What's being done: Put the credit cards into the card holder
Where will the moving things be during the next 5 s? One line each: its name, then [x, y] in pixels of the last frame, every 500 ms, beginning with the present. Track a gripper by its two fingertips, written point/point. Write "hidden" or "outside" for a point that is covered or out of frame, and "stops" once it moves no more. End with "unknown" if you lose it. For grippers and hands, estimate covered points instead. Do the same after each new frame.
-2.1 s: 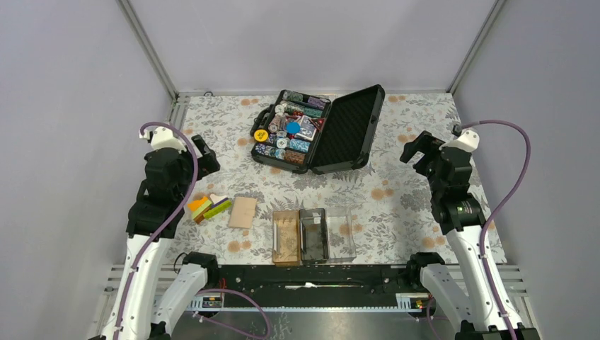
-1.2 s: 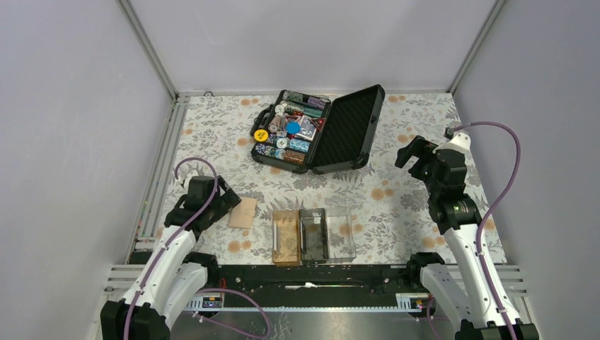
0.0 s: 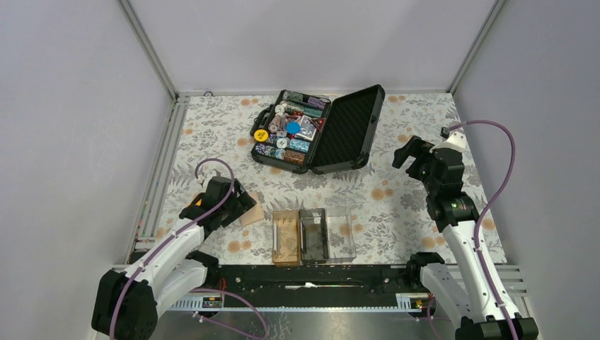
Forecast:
tan card holder wallet: [249, 209] [250, 209] [257, 204] [247, 179] [257, 152] [276, 164] [272, 171] [274, 174] [261, 186] [258, 185] [254, 184]
robot's left gripper: [237, 214]/[254, 202] [239, 215]/[248, 207] [247, 209]/[248, 208] [237, 187]/[238, 187] [246, 155]/[247, 155] [264, 164]/[264, 165] [247, 161]/[265, 158] [249, 177]/[258, 159] [257, 181]/[261, 170] [254, 175]/[255, 174] [252, 164]/[253, 165]
robot's right gripper: [397, 151]/[422, 160] [397, 151]/[421, 160] [396, 151]/[420, 160] [374, 148]/[396, 151] [312, 142]/[322, 134] [277, 158]/[281, 152] [271, 162]/[271, 161] [275, 175]/[275, 174] [259, 184]/[259, 184] [267, 200]/[270, 182] [287, 187]/[293, 173]

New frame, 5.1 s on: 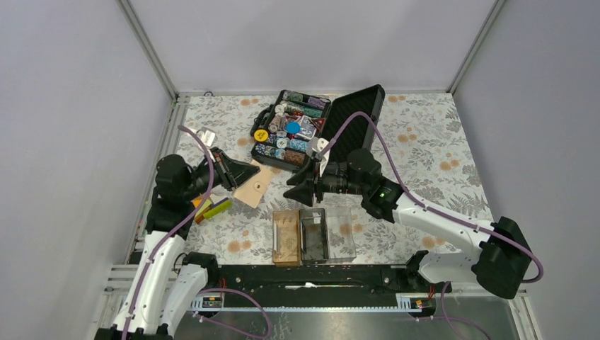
robot's left gripper: [258, 166]/[259, 167] [271, 179]/[272, 179] [271, 179]/[272, 180] [272, 179]/[273, 180] [272, 179]/[273, 180] [271, 176]/[272, 177] [272, 177]/[273, 178] [272, 178]/[272, 179] [267, 177]/[268, 177] [254, 166]/[255, 167] [252, 166]/[253, 166]
robot's right gripper: [283, 194]/[286, 183] [271, 205]/[271, 201] [272, 200]/[273, 194] [272, 203]/[272, 196] [268, 202]/[269, 196] [265, 198]/[266, 192] [265, 197]/[266, 192] [264, 194]/[264, 194] [259, 208]/[259, 208] [262, 190]/[266, 179] [261, 191]/[271, 184]

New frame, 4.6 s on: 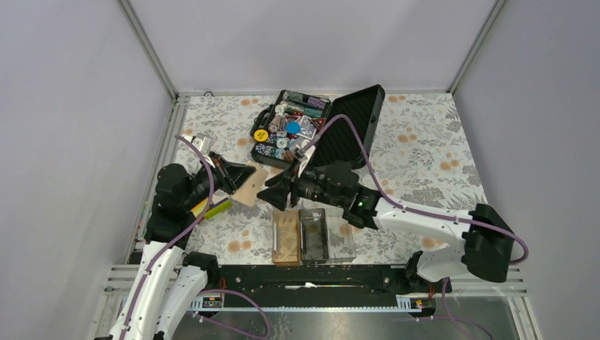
tan card holder wallet: [249, 185] [249, 184] [249, 183] [254, 184] [259, 186] [262, 183] [271, 181] [273, 181] [274, 180] [275, 178] [278, 177]
robot's left gripper: [253, 166]/[254, 167] [252, 165]/[253, 166] [249, 163]/[251, 164] [245, 177]/[250, 175] [234, 185]/[252, 175] [239, 191]/[257, 182] [252, 187]/[272, 183] [252, 184]/[270, 181] [258, 181]/[268, 180] [258, 179]/[268, 178] [256, 175]/[269, 174]
robot's right gripper: [257, 193]/[265, 182] [260, 193]/[269, 187] [266, 192]/[266, 192] [270, 188]/[270, 188] [269, 189]/[269, 189] [271, 190]/[271, 190] [277, 188]/[277, 188] [279, 188]/[279, 188] [281, 189]/[281, 189] [283, 189]/[283, 189] [288, 190]/[288, 190]

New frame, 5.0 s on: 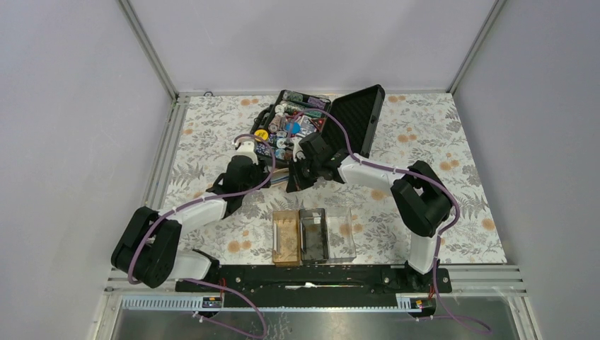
tan card holder wallet: [278, 177] [283, 177] [283, 182] [279, 185] [275, 196] stops
robot's left gripper: [256, 174]/[270, 174] [260, 171]/[280, 172] [275, 173]/[280, 174] [269, 177]/[270, 177] [256, 195]/[257, 195] [252, 202]/[252, 201] [251, 202]/[251, 201] [251, 202]/[252, 201] [252, 201]/[253, 200] [251, 201]/[257, 195] [237, 206]/[251, 191]
robot's right gripper: [288, 190]/[288, 190] [293, 190]/[293, 190] [297, 191]/[297, 191] [297, 184]/[298, 184] [287, 183]/[294, 181] [278, 190]/[283, 190] [277, 191]/[282, 191] [278, 194]/[282, 194] [270, 195]/[274, 195] [262, 191]/[266, 191] [260, 189]/[263, 189]

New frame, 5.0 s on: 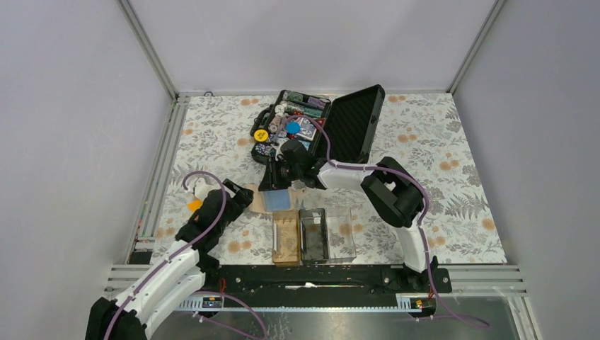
robot's left gripper: [235, 206]/[250, 191] [223, 202]/[241, 184] [227, 203]/[245, 187] [227, 206]/[246, 190] [228, 206]/[246, 190] [226, 200]/[245, 185] [215, 187]/[238, 174] [226, 193]/[248, 181] [236, 201]/[256, 189] stops
robot's right gripper: [259, 189]/[262, 189] [250, 195]/[257, 194] [249, 191]/[257, 190] [247, 190]/[252, 189] [245, 197]/[251, 196] [247, 177]/[260, 174] [289, 156]/[312, 147] [313, 183]/[334, 179] [313, 220]/[333, 220] [316, 232]/[332, 232] [315, 232]/[328, 232]

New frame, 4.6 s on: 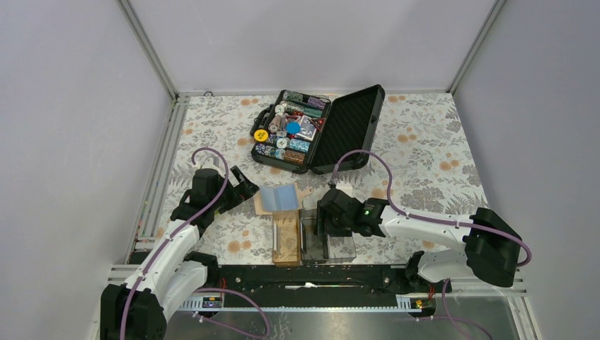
gold credit card with black stripe: hidden hidden hidden hidden hidden [329, 228] [332, 218] [325, 197] [301, 179] [289, 183] [282, 191]
robot's left gripper: [237, 199]/[257, 187] [237, 199]/[257, 187] [237, 199]/[257, 187] [237, 199]/[257, 187] [237, 199]/[257, 187] [237, 200]/[257, 188] [239, 200]/[259, 188] [243, 202]/[263, 190] [251, 202]/[264, 193] [257, 202]/[261, 199] [258, 200]/[259, 199]
robot's right gripper: [315, 232]/[330, 232] [315, 232]/[328, 232] [316, 231]/[327, 232] [321, 232]/[327, 232] [326, 232]/[327, 232] [330, 230]/[330, 230] [336, 219]/[336, 219] [327, 200]/[327, 200] [304, 180]/[304, 180] [293, 187]/[293, 187] [286, 193]/[286, 193]

